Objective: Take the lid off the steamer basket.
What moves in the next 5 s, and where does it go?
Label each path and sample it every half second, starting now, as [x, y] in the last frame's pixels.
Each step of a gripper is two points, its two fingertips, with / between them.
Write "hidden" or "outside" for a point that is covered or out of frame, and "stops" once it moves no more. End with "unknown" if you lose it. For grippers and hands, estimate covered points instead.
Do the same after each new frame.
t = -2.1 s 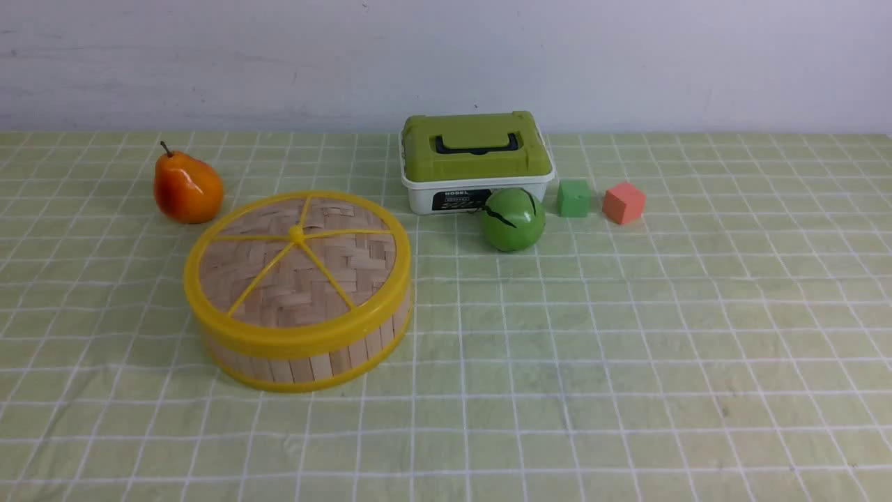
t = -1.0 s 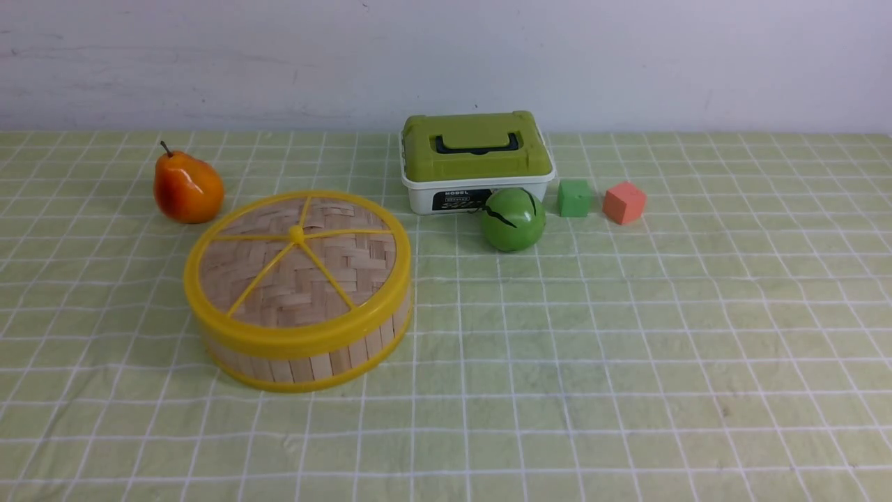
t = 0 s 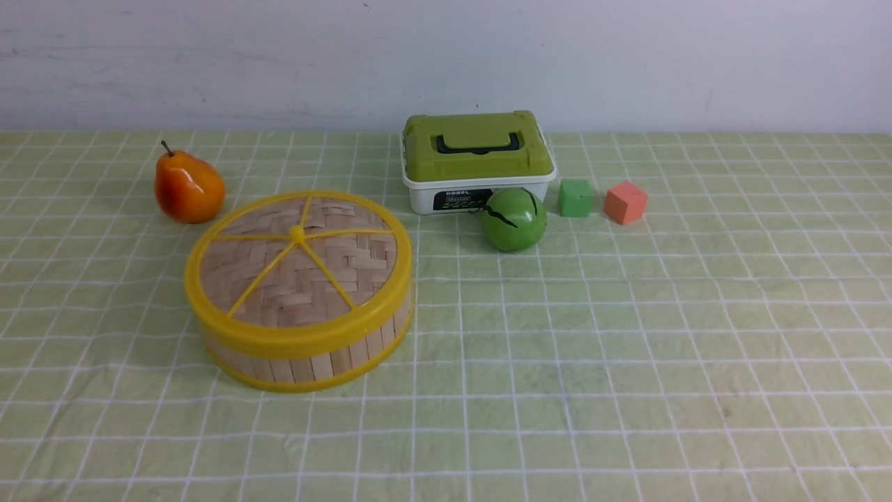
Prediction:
woven steamer lid with yellow rim: [298, 269] [298, 269] [298, 269] [298, 269] [298, 269] [298, 269] [298, 269] [298, 269] [298, 269] [299, 238] [299, 202]
robot's right gripper: outside outside outside outside outside [567, 166]/[569, 165] [349, 188]/[388, 172] [260, 176]/[309, 152] [265, 227]/[307, 207] [282, 230]/[292, 225] [275, 203]/[284, 199]

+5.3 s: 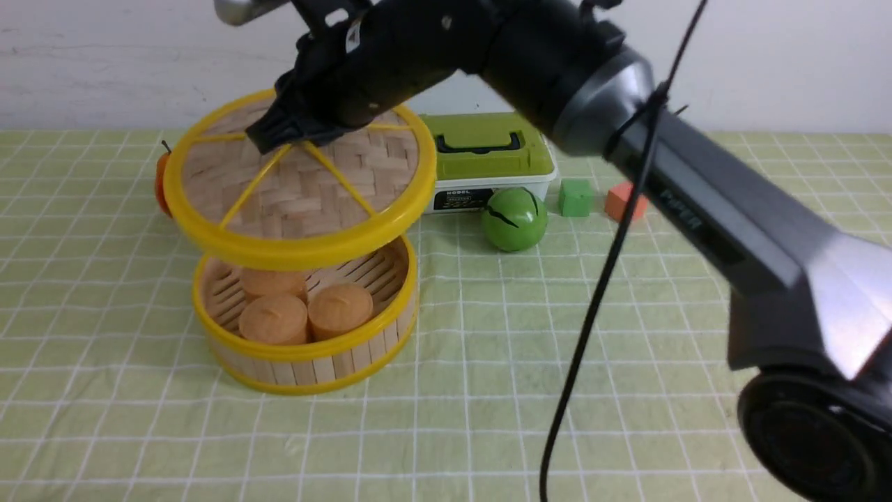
woven steamer lid with yellow rim: [300, 179] [515, 219] [610, 258] [594, 289] [578, 320] [570, 335] stops
robot's right gripper: [275, 116]/[285, 112] [533, 53]/[542, 50] [573, 230]/[582, 227] [548, 275]/[583, 270] [645, 122]/[664, 117] [836, 235]/[836, 235] outside outside outside outside outside

